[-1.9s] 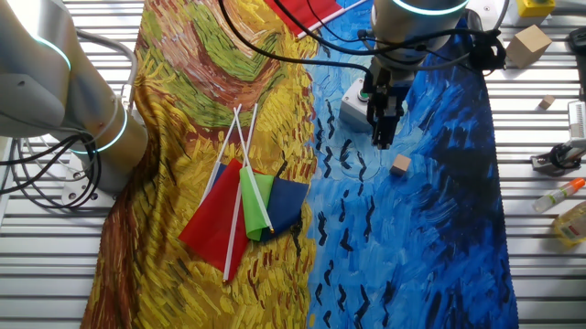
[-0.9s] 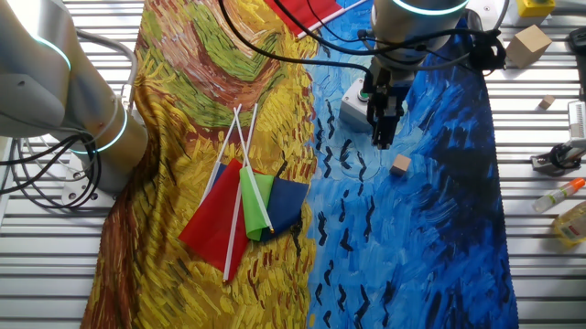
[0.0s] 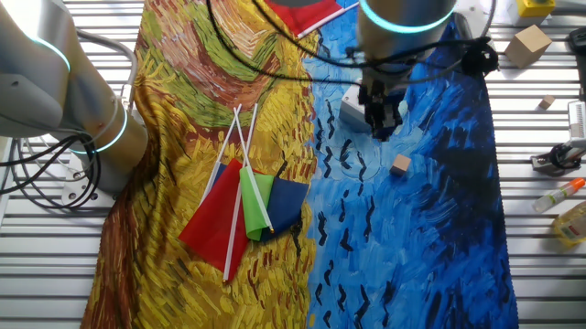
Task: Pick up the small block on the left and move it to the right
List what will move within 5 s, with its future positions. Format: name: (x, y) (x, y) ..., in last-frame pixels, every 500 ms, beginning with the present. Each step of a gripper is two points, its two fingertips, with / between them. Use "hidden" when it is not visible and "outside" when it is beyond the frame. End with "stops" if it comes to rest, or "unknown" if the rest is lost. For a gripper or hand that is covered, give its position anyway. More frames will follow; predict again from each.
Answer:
gripper: (368, 107)/(376, 136) (372, 121)/(374, 123) (373, 122)/(373, 122) (377, 122)/(377, 122) (388, 111)/(388, 111) (384, 114)/(384, 114) stops

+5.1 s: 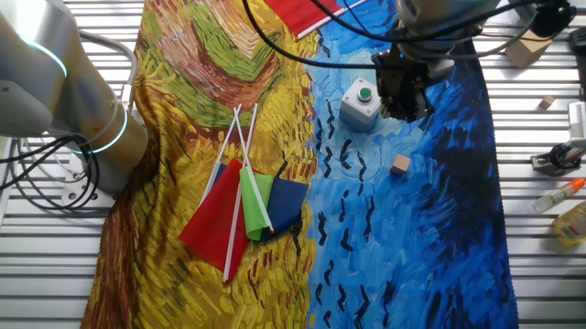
gripper: (385, 114)/(385, 114) (385, 114)/(385, 114) (381, 120)/(381, 120) (372, 129)/(372, 129) (389, 133)/(389, 133) (418, 133)/(418, 133) (421, 138)/(421, 138) (417, 145)/(419, 148) (414, 138)/(422, 155) (408, 131)/(425, 166) (407, 138)/(423, 172)

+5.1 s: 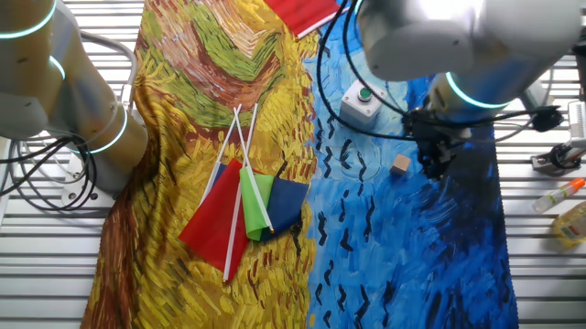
small wooden block: (400, 165) (400, 165) (400, 165) (400, 165) (400, 165) (400, 165) (399, 164) (400, 159) (402, 154) (404, 148) (409, 119)
gripper: (406, 139)/(422, 173) (395, 141)/(411, 174) (390, 146)/(407, 178) (386, 149)/(409, 176) (387, 156)/(406, 176) (388, 155)/(405, 175) (392, 161)/(401, 170) (393, 160)/(401, 170) (397, 150)/(404, 161) (399, 144)/(406, 156) (403, 114)/(409, 127)

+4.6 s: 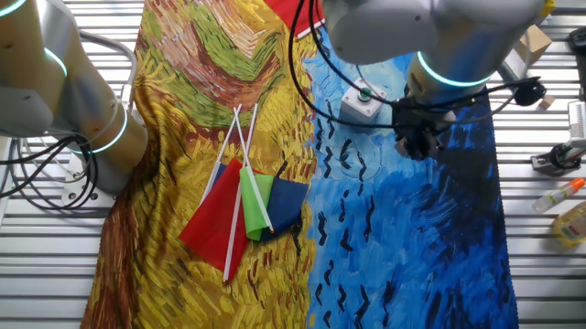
small wooden block: (405, 147) (410, 112) (414, 82) (413, 81) (414, 81) (414, 81) (413, 81) (413, 81) (413, 82) (414, 82) (408, 57)
gripper: (400, 135)/(406, 147) (406, 101)/(411, 114) (410, 76)/(413, 88) (412, 76)/(413, 89) (410, 77)/(412, 89) (411, 77)/(414, 89) (409, 78)/(415, 89) (408, 78)/(416, 88) (409, 78)/(416, 88) (409, 78)/(416, 88) (406, 60)/(412, 70)

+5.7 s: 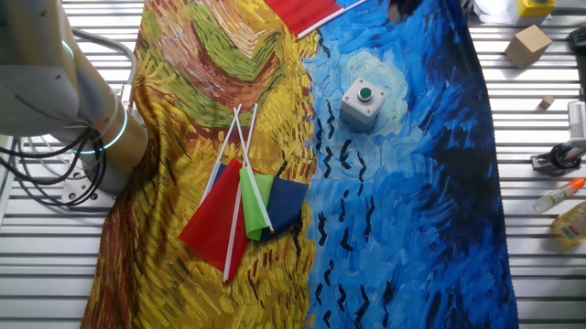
small wooden block: (396, 13) (395, 12) (392, 17) (387, 23) (383, 28) stops
gripper: (392, 13)/(397, 23) (390, 11)/(394, 21) (386, 17)/(390, 27) (380, 23)/(384, 33) (376, 27)/(380, 36) stops

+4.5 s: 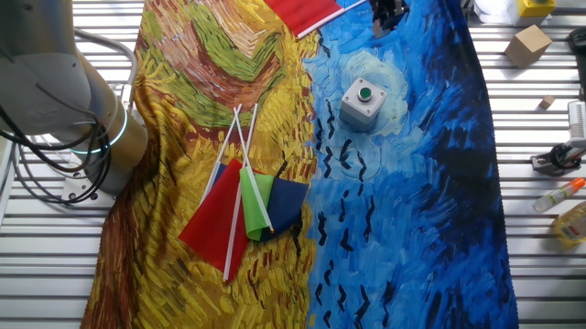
small wooden block: (381, 29) (381, 29) (380, 29) (382, 37) (382, 46) (382, 52) (381, 55) stops
gripper: (376, 27)/(380, 36) (376, 27)/(381, 37) (375, 28)/(380, 37) (377, 36)/(381, 45) (378, 45)/(382, 54) (378, 51)/(382, 60) (377, 54)/(381, 63) (376, 55)/(380, 64) (375, 56)/(380, 65) (375, 57)/(379, 66) (373, 51)/(382, 69)

